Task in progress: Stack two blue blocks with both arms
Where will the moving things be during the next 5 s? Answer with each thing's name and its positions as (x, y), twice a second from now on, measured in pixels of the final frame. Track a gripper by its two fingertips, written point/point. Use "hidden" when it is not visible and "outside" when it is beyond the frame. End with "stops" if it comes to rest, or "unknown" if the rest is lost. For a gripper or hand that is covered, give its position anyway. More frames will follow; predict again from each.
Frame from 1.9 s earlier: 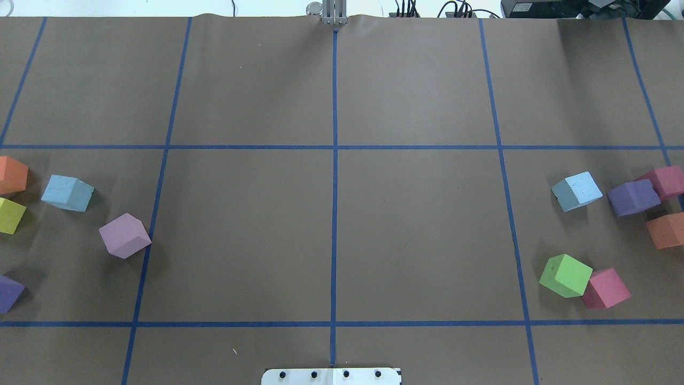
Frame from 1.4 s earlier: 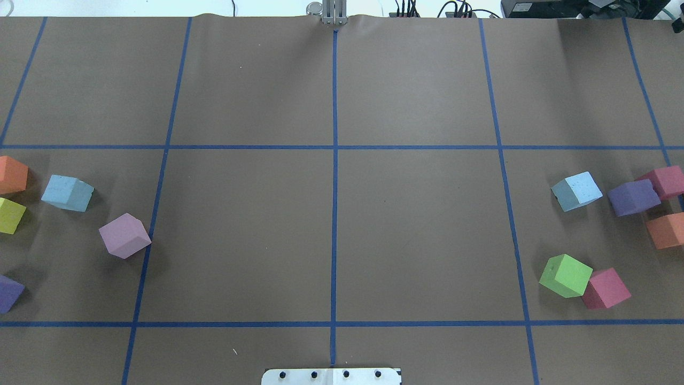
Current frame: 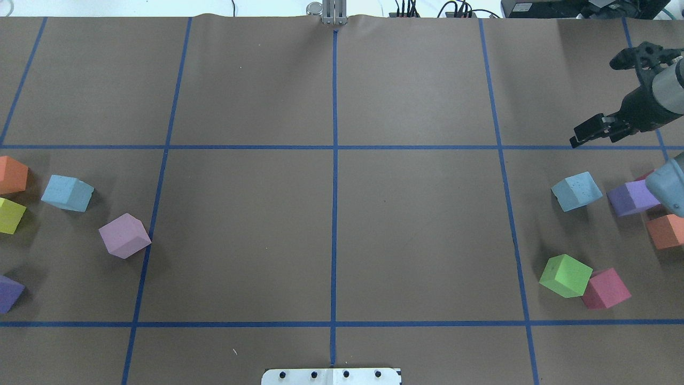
light blue block: (577, 191) (577, 191) (577, 191) (576, 191) (576, 191) (577, 191) (576, 189) (552, 168) (483, 145) (394, 166) (349, 198)
robot's right gripper: (573, 144)/(610, 138) (565, 180)/(601, 172) (567, 193)/(602, 181) (560, 198)/(594, 184) (560, 200)/(592, 184) (562, 201)/(592, 186) (564, 199)/(585, 189) (548, 186)/(567, 177) (466, 142)/(491, 136) (373, 169)/(399, 168) (335, 202)/(359, 202)

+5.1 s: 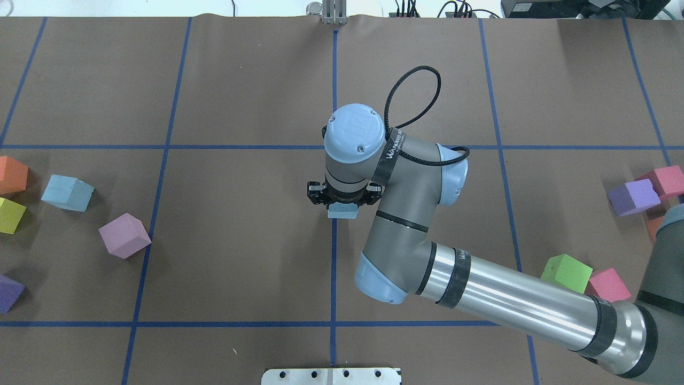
robot's left gripper: outside outside outside outside outside/(15, 103) (21, 127)/(60, 132) (43, 153)/(80, 156) (50, 172)/(87, 175) (53, 186)/(89, 189) (54, 190)/(89, 194) (65, 192)/(87, 194)
robot's right gripper: (331, 205)/(356, 205) (320, 210)/(344, 210) (320, 209)/(346, 210) (320, 183)/(360, 184) (422, 92)/(464, 93) (621, 16)/(667, 7) outside outside outside stops

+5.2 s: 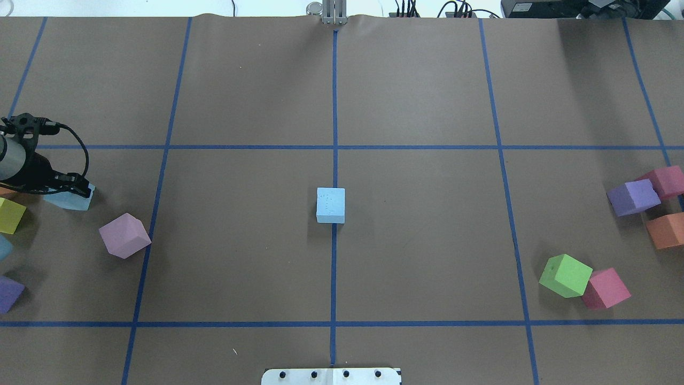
light blue block: (69, 192) (81, 189) (151, 169) (228, 148) (290, 172) (312, 180) (328, 187) (327, 189) stops
robot's left gripper: (66, 192)/(88, 194) (77, 188)/(98, 189) (134, 140)/(160, 138) (216, 146)/(244, 141) (281, 172)/(307, 167) (311, 178)/(336, 173) (316, 186)/(340, 181) (315, 186)/(339, 182) (314, 190)/(337, 186) (316, 195)/(340, 191) (309, 196)/(342, 190)

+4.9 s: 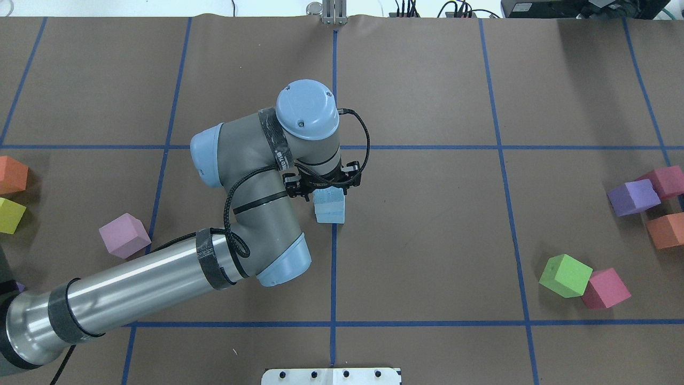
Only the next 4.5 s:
robot's left gripper: (312, 195)/(340, 191) (303, 196)/(344, 189) (263, 155)/(310, 150) (121, 70)/(167, 70) outside/(4, 58) outside outside outside stops

